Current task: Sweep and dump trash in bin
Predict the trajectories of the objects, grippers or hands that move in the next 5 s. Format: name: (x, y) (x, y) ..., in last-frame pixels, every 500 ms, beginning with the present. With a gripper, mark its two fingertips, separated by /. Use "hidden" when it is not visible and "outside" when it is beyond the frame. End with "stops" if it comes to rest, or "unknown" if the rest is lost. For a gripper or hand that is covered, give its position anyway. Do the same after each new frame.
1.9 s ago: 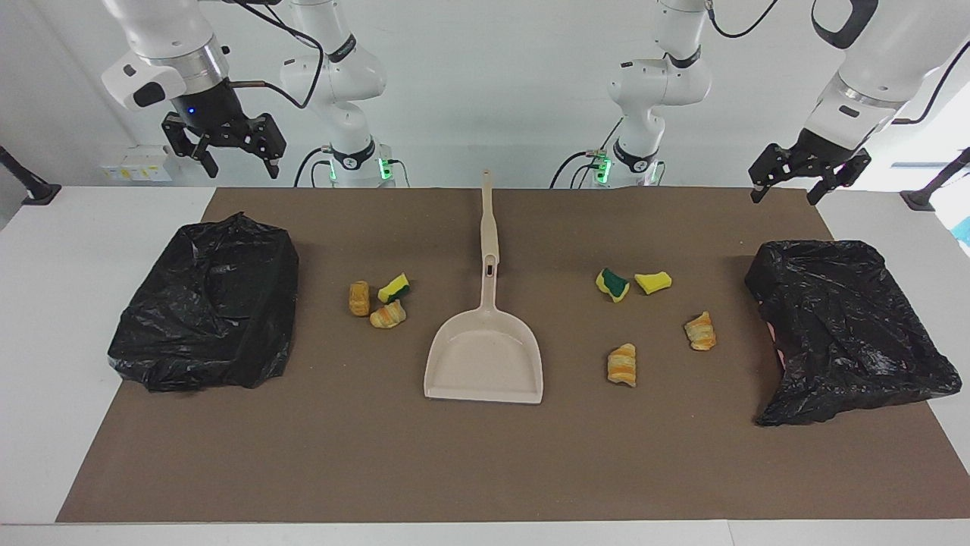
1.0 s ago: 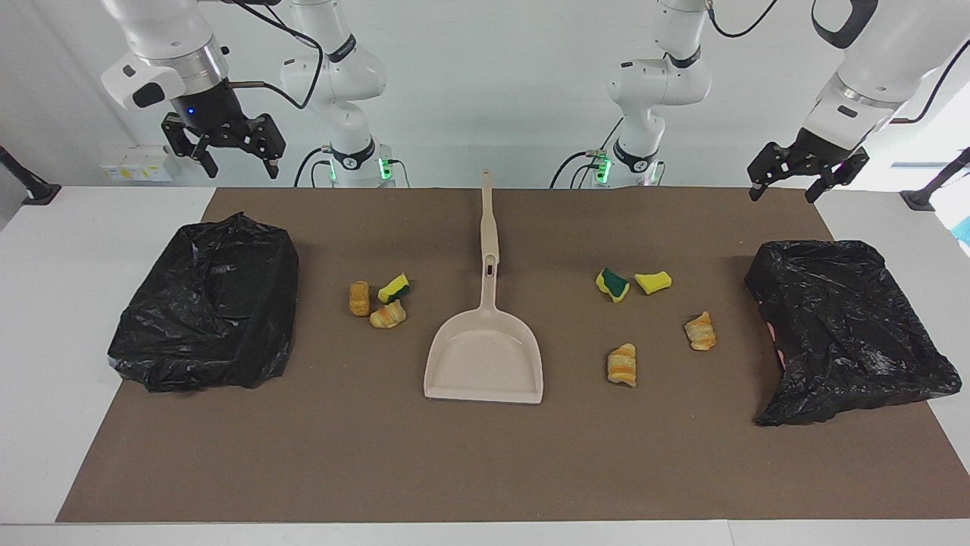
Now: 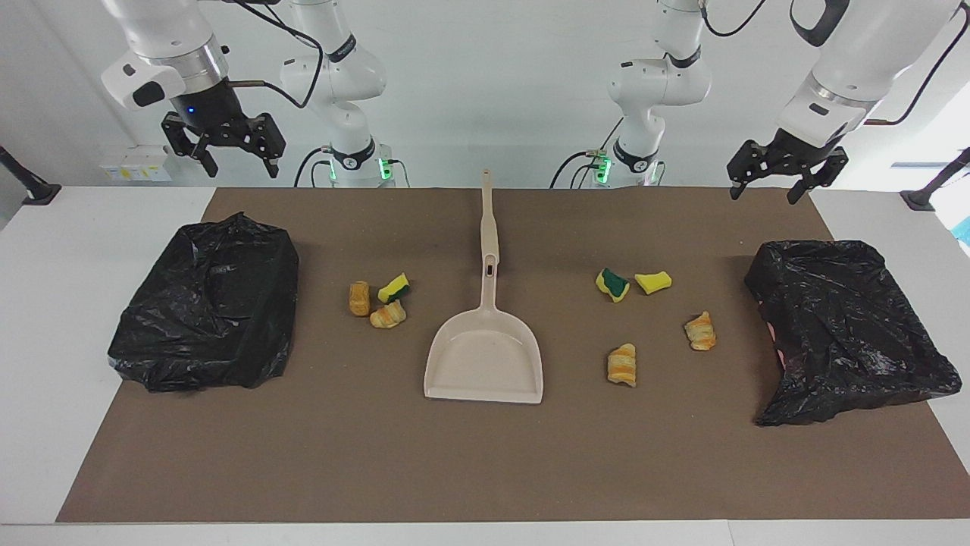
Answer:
beige hand brush with black bristles: (488, 224) (488, 224) (488, 224) (488, 224) (488, 224) (488, 224) (488, 224) (488, 224) (484, 231) (523, 239) (596, 270)
robot's left gripper: (737, 195)/(791, 199) (658, 182)/(711, 192) (567, 171)/(616, 177) (514, 188)/(557, 194) (482, 205)/(518, 211) (465, 208)/(499, 212) (467, 205)/(501, 208) (470, 201)/(503, 204) (483, 203)/(493, 205) (514, 205)/(524, 205) (584, 233)/(595, 233)

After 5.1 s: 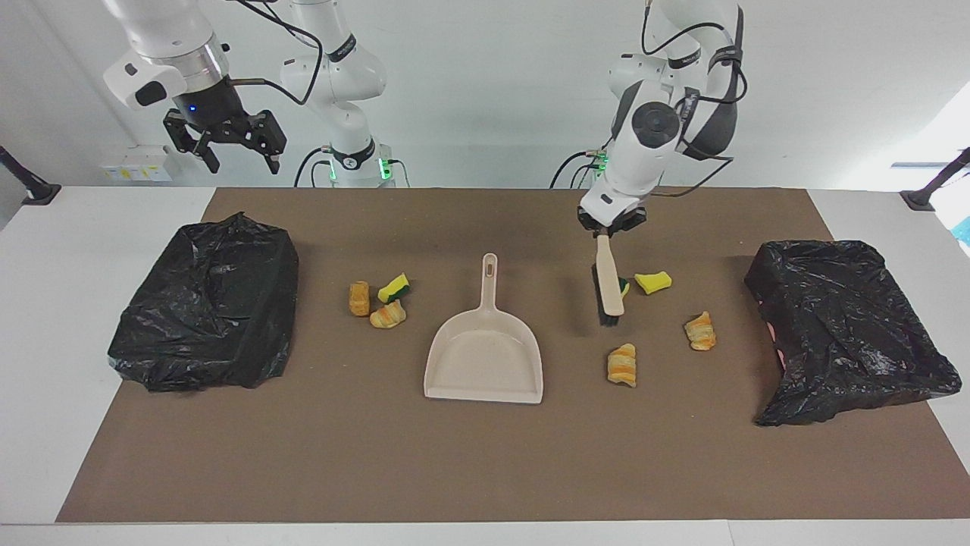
beige dustpan: (485, 346) (485, 346) (485, 346) (485, 346) (485, 346) (485, 345) (484, 343) (488, 331) (491, 300) (488, 278) (491, 271)
beige hand brush with black bristles: (606, 275) (689, 297) (732, 312) (686, 303) (625, 282) (640, 292) (667, 321) (672, 360) (655, 364) (657, 330) (665, 294)
green and yellow sponge piece: (612, 284) (612, 284) (612, 284) (607, 279) (591, 267) stops
yellow sponge piece: (653, 282) (653, 282) (653, 282) (648, 279) (636, 270) (635, 270) stops
striped croissant piece: (700, 331) hidden (698, 330) (665, 317) (594, 288) (585, 285) stops
striped croissant piece: (621, 364) (621, 364) (621, 364) (621, 364) (621, 364) (621, 364) (621, 364) (621, 362) (623, 356) (632, 322) (632, 283)
robot's left gripper: (596, 236)/(608, 236) (683, 257)/(695, 259) (741, 280)/(754, 283) (697, 270)/(708, 274) (630, 248)/(639, 254) (660, 258)/(671, 264) (695, 293)/(706, 300) (709, 343)/(720, 351) (686, 346)/(695, 356) (692, 313)/(698, 323) (693, 270)/(699, 279)
robot's right gripper: (218, 169)/(274, 170) (221, 169)/(277, 170) (340, 222)/(392, 224) (439, 284)/(484, 288) (468, 288)/(510, 289) (463, 285)/(500, 287) (475, 287)/(489, 286) (439, 268)/(453, 262) (426, 265)/(434, 254) (425, 252)/(431, 241) (430, 246)/(435, 235)

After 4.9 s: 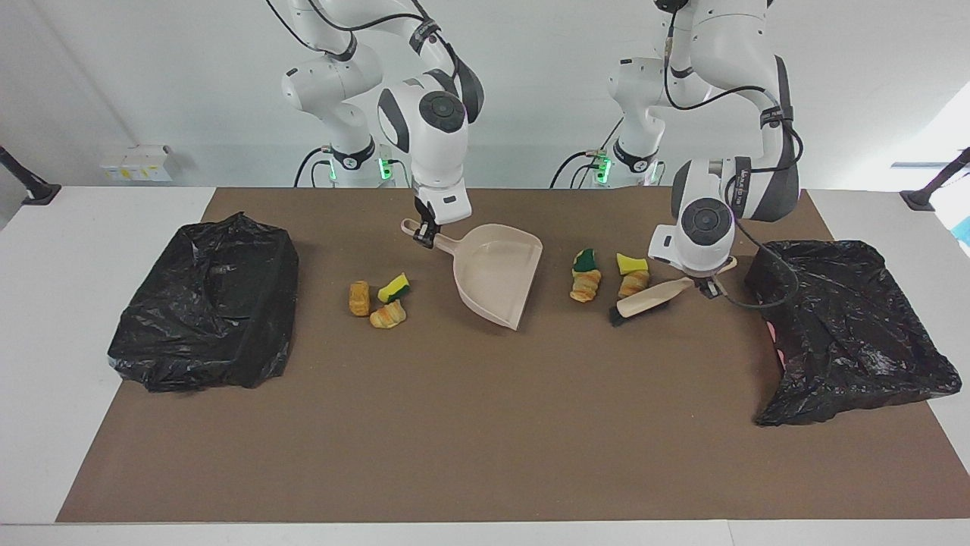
beige dustpan: (490, 271) (497, 265) (503, 267) (509, 265) (509, 265) (509, 265) (509, 265) (509, 265) (506, 267) (490, 272) (438, 267)
beige hand brush with black bristles: (662, 294) (678, 290) (717, 290) (696, 264) (670, 255) (656, 252) (616, 251) (551, 235) (550, 241) (590, 265) (577, 257)
green and yellow sponge piece: (585, 262) (585, 262) (585, 262) (585, 262) (585, 262) (585, 262) (570, 262) (500, 267) (497, 269) (483, 273) (424, 265)
yellow sponge piece: (632, 264) (627, 261) (627, 261) (627, 261) (627, 261) (624, 260) (591, 254) (522, 241) (511, 247) (503, 257) (454, 252)
striped croissant piece: (585, 285) (585, 285) (585, 285) (585, 285) (585, 285) (585, 285) (576, 286) (523, 288) (518, 291) (501, 300) (436, 298)
striped croissant piece: (632, 284) (632, 281) (632, 281) (632, 281) (632, 281) (630, 281) (602, 278) (528, 264) (520, 269) (520, 282) (465, 281)
robot's left gripper: (694, 275)/(700, 285) (703, 263)/(711, 272) (729, 254)/(741, 260) (692, 231)/(703, 233) (659, 223)/(670, 223) (644, 222)/(655, 221) (604, 223)/(614, 221) (541, 203)/(551, 204) (538, 209)/(548, 210) (580, 235)/(590, 234) (567, 227)/(577, 227)
robot's right gripper: (429, 246)/(434, 236) (439, 246)/(443, 236) (448, 252)/(451, 242) (456, 253)/(458, 243) (456, 253)/(458, 243) (456, 253)/(458, 243) (456, 253)/(458, 243) (456, 253)/(458, 243) (455, 254)/(457, 244) (436, 255)/(439, 244) (375, 237)/(383, 227)

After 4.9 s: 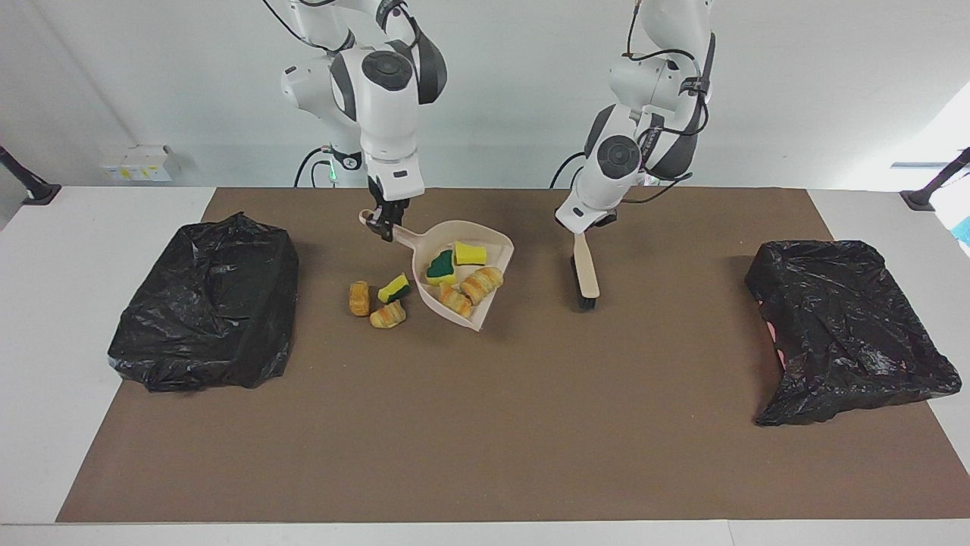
beige dustpan: (455, 268) (352, 261) (242, 247) (194, 237) (172, 236) (167, 238) (156, 235) (155, 226) (152, 217) (161, 202) (263, 224)
beige hand brush with black bristles: (584, 261) (541, 235) (529, 226) (524, 221) stops
green and yellow sponge piece: (441, 267) (336, 256) (229, 241) (179, 231) (164, 233) (172, 240) (176, 241) (181, 234) (204, 246) (217, 256) (217, 256)
yellow sponge piece: (470, 253) (371, 244) (267, 231) (220, 223) (209, 224) (217, 233) (232, 252) stops
striped croissant piece: (455, 299) (336, 293) (221, 276) (179, 267) (174, 270) (193, 280) (217, 284) (215, 279) (218, 290) stops
striped croissant piece: (482, 282) (373, 276) (259, 262) (217, 253) (214, 259) (240, 283) stops
robot's left gripper: (572, 230)/(583, 229) (532, 204)/(542, 204) (518, 195)/(528, 195) (513, 196)/(538, 195) (531, 219)/(566, 216) (598, 245)/(637, 243) (679, 253)/(726, 253) (752, 246)/(803, 249) (766, 233)/(815, 232) (757, 212)/(807, 209) (754, 203)/(806, 203)
robot's right gripper: (388, 240)/(395, 230) (280, 222)/(291, 212) (170, 204)/(184, 195) (112, 188)/(125, 179) (88, 190)/(99, 180) (84, 197)/(93, 185) (79, 195)/(86, 182) (86, 185)/(93, 171) (88, 174)/(94, 159) (100, 147)/(108, 133) (194, 145)/(210, 138)

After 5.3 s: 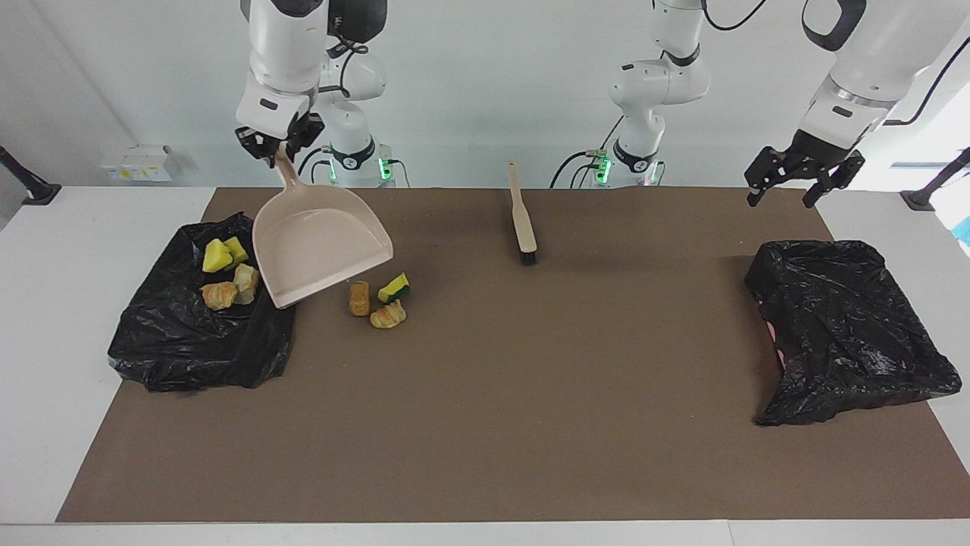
beige dustpan: (320, 237) (403, 282) (487, 338) (532, 355) (538, 366) stops
robot's left gripper: (754, 202)/(806, 203) (748, 202)/(800, 203) (744, 201)/(796, 202) (743, 201)/(796, 202) (743, 201)/(796, 202) (743, 201)/(795, 202) (742, 201)/(795, 202) (727, 205)/(780, 206) (668, 231)/(719, 237) (601, 266)/(649, 268) (538, 285)/(582, 284)
robot's right gripper: (272, 164)/(288, 160) (384, 212)/(400, 211) (466, 269)/(481, 269) (513, 294)/(527, 292) (516, 305)/(531, 304) (510, 279)/(554, 275) (506, 206)/(547, 198) (504, 179)/(540, 169) (498, 182)/(530, 173) (509, 185)/(522, 181) (509, 184)/(519, 181)

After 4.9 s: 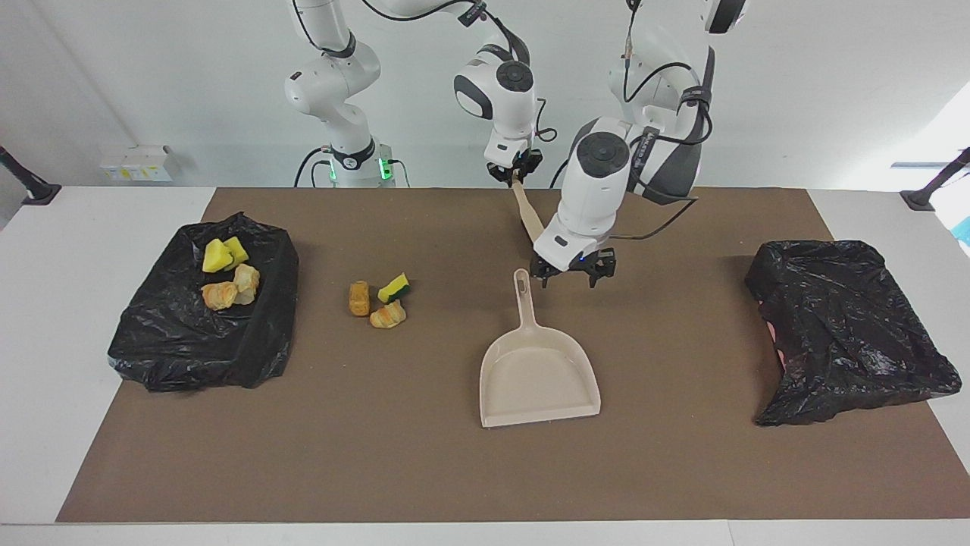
beige dustpan: (538, 367) (538, 367) (538, 367) (538, 367) (539, 367) (543, 370) (539, 358) (538, 344) (527, 322) (516, 299) (507, 285)
beige hand brush with black bristles: (529, 214) (477, 203) (408, 214) (339, 256) (329, 283) (358, 283) (375, 283) (356, 287) (361, 289) (390, 284) (433, 276)
orange-brown bread piece: (359, 297) (359, 297) (359, 297) (359, 297) (359, 297) (378, 295) (396, 293) (399, 293) (399, 293) (415, 289) (453, 282)
yellow sponge piece with green edge: (394, 288) (394, 288) (394, 288) (394, 288) (394, 288) (405, 288) (425, 290) (427, 290) (427, 290) (443, 285) (478, 276)
pale golden bread piece: (388, 315) (388, 315) (388, 315) (388, 315) (388, 315) (396, 315) (409, 319) (411, 320) (411, 320) (427, 318) (465, 314)
robot's left gripper: (548, 284)/(592, 284) (515, 289)/(557, 286) (509, 303)/(550, 299) (510, 305)/(546, 302) (522, 307)/(536, 306) (555, 304)/(569, 307) (580, 303)/(591, 312) (596, 307)/(604, 318) (575, 290)/(580, 300) (578, 272)/(582, 283) (561, 263)/(564, 273)
robot's right gripper: (511, 186)/(520, 183) (468, 161)/(479, 159) (401, 162)/(413, 161) (325, 205)/(338, 204) (317, 238)/(330, 237) (351, 234)/(363, 234) (379, 237)/(391, 237) (344, 237)/(356, 237) (350, 241)/(362, 240) (378, 243)/(389, 242) (418, 235)/(428, 233)

